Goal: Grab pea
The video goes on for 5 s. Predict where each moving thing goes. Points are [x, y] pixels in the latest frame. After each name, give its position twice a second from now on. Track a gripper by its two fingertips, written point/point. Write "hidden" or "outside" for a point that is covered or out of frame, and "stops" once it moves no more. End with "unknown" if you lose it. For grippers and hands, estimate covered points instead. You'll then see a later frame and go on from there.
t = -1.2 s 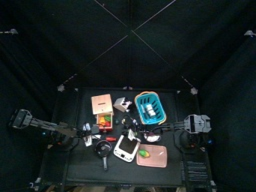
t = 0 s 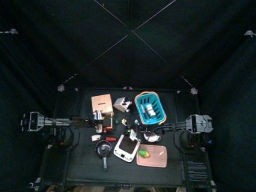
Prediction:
left gripper: [105, 125]/[105, 119] [107, 123]/[107, 117] [108, 123]/[108, 117] [109, 122]/[109, 117] [109, 122]/[109, 117] [109, 122]/[109, 117] [109, 122]/[109, 118] [110, 122]/[110, 118] [108, 121]/[108, 118] stops

